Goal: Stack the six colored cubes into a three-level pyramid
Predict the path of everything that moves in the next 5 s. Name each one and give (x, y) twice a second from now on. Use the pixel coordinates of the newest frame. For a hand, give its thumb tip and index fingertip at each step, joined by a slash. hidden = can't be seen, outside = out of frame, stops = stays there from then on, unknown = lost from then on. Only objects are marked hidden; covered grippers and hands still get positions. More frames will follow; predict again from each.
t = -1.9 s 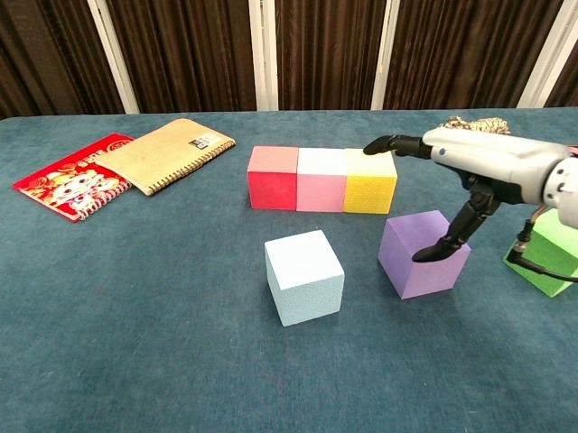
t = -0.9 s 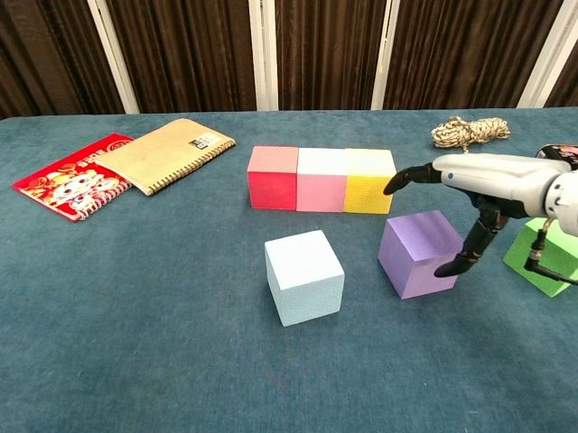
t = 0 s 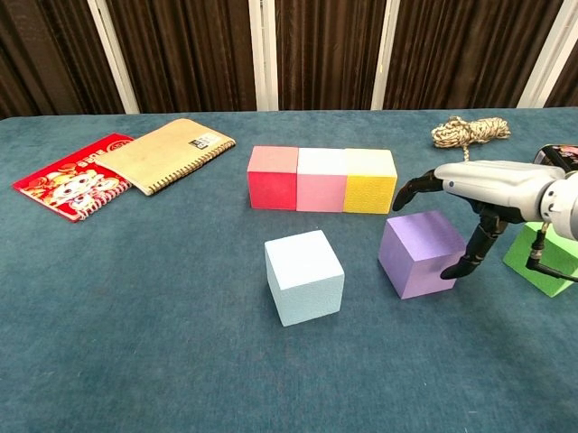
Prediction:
purple cube: (424, 253) (422, 253) (419, 250) (417, 239) (428, 202) (414, 113) (337, 82) (305, 94) (292, 111) (296, 115) (295, 124)
white and black robot hand: (443, 275)/(395, 208) (437, 269)/(395, 211) (433, 263)/(396, 214) (429, 252)/(395, 205) (441, 215)/(406, 164) (426, 122)/(393, 70) (344, 86)/(319, 39) (309, 98)/(292, 56) (294, 115)/(283, 77) (298, 120)/(291, 82) (296, 129)/(290, 92)

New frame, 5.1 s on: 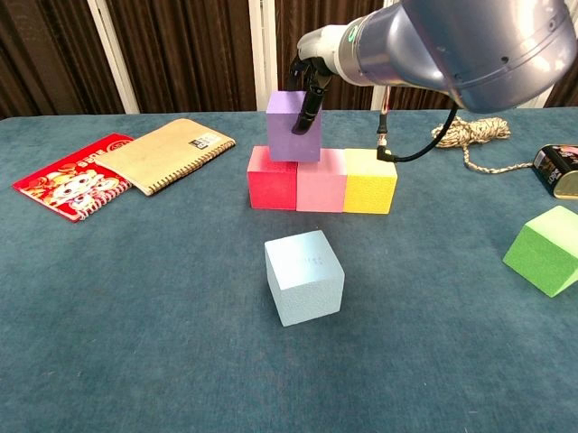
purple cube: (294, 126) (292, 131) (287, 132) (289, 132) (295, 136) stops
white and black robot hand: (295, 131)/(289, 94) (294, 136)/(287, 98) (288, 137)/(282, 100) (290, 138)/(284, 100) (297, 142)/(293, 106) (297, 143)/(293, 106) (296, 143)/(292, 106) (297, 146)/(290, 104) (297, 153)/(284, 97) (342, 145)/(319, 71) (460, 111)/(421, 20)

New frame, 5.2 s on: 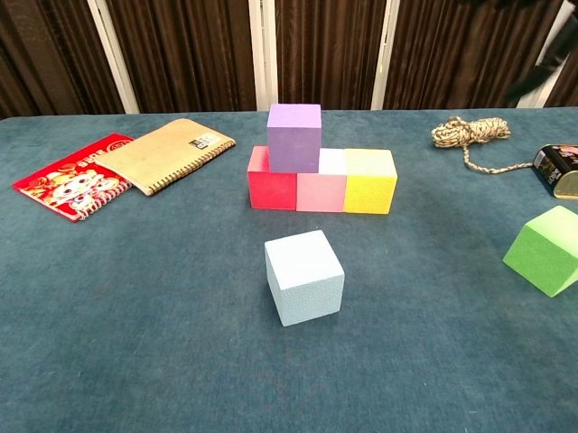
green cube: (553, 250) (553, 250) (553, 250) (553, 250) (553, 250) (553, 250) (551, 247) (551, 244) (552, 237) (560, 186) (541, 120)
white and black robot hand: (508, 97)/(462, 0) (576, 200)/(518, 104) (576, 249)/(535, 155) (576, 262)/(526, 180) (576, 272)/(526, 196) (576, 272)/(510, 215) (576, 265)/(510, 216) (576, 261)/(517, 220) (576, 254)/(521, 215) (576, 197)/(532, 161) (550, 124)/(516, 87)

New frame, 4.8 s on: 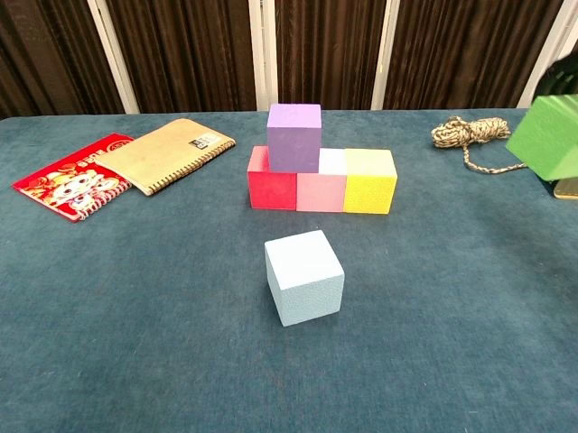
green cube: (560, 136) (513, 96) (463, 117) (402, 131) (373, 130) (355, 132) (356, 132) (351, 133) (348, 136) stops
white and black robot hand: (576, 143)/(536, 107) (508, 94)/(488, 57) (446, 115)/(433, 83) (382, 128)/(399, 97) (353, 128)/(372, 97) (336, 129)/(355, 99) (338, 131)/(357, 99) (333, 132)/(354, 101) (330, 135)/(351, 102) stops

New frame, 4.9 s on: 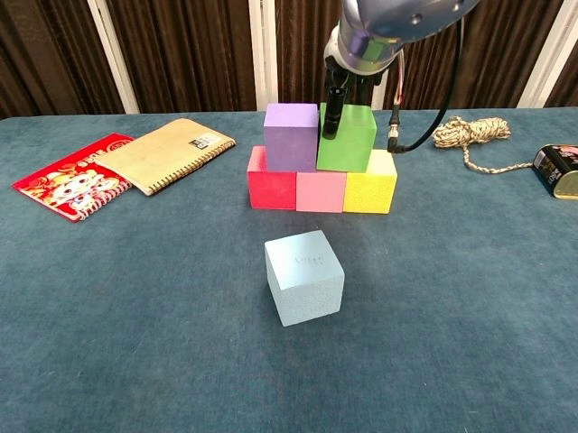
robot's right hand: (340, 102) (340, 104) (340, 100) (341, 100) (340, 102) (342, 102) (341, 106) (341, 111) (340, 109) (341, 113) (340, 116)

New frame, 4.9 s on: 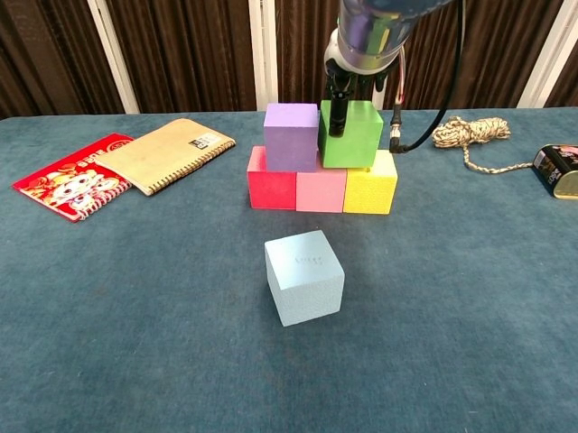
white and black robot hand: (336, 134)/(350, 103) (336, 135)/(350, 103) (338, 136)/(350, 104) (336, 138)/(350, 105) (335, 143)/(348, 102) (335, 143)/(345, 95) (343, 127)/(339, 78) (386, 83)/(370, 24) outside (576, 302)/(507, 186) (537, 325)/(453, 205)

